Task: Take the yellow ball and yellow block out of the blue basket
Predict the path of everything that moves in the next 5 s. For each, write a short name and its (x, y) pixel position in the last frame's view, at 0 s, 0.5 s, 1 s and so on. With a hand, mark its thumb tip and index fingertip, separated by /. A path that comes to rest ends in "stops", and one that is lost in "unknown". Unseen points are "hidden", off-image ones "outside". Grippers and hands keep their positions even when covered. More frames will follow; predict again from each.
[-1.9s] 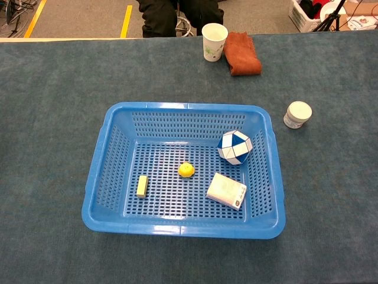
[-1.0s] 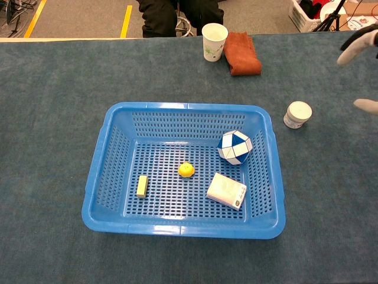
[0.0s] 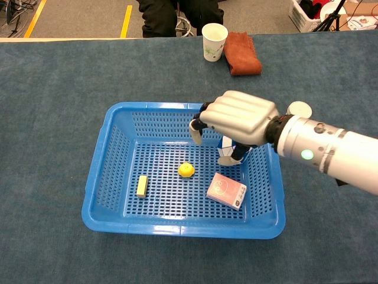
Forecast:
yellow ball: (186, 170) (186, 170) (186, 170) (184, 169) (182, 169) (191, 147) (247, 86) (295, 92) (310, 101) (307, 106) (307, 106)
five-fingered robot hand: (220, 161)/(198, 142) (203, 174)/(184, 160) (197, 176)/(178, 162) (191, 176)/(175, 165) (189, 177)/(174, 165) (198, 156)/(184, 142) (251, 97)/(240, 78) (297, 102)/(289, 85) (313, 109)/(296, 82) (286, 109)/(264, 81) (233, 129)/(213, 112)

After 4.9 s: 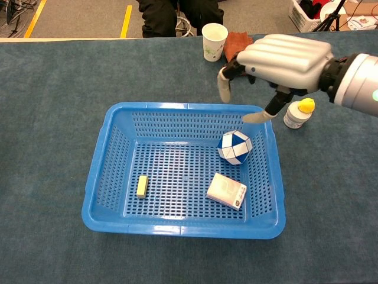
yellow block: (142, 186) (142, 186) (142, 186) (142, 186) (142, 186) (142, 186) (143, 187) (145, 181) (152, 162) (240, 82) (256, 85)
five-fingered robot hand: (245, 119)/(226, 99) (198, 158)/(178, 145) (174, 183)/(151, 173) (162, 191)/(140, 180) (155, 193)/(135, 182) (153, 194)/(134, 184) (151, 194)/(136, 184) (151, 186)/(139, 178) (158, 166)/(147, 157) (244, 89)/(236, 76) (265, 86)/(250, 67)

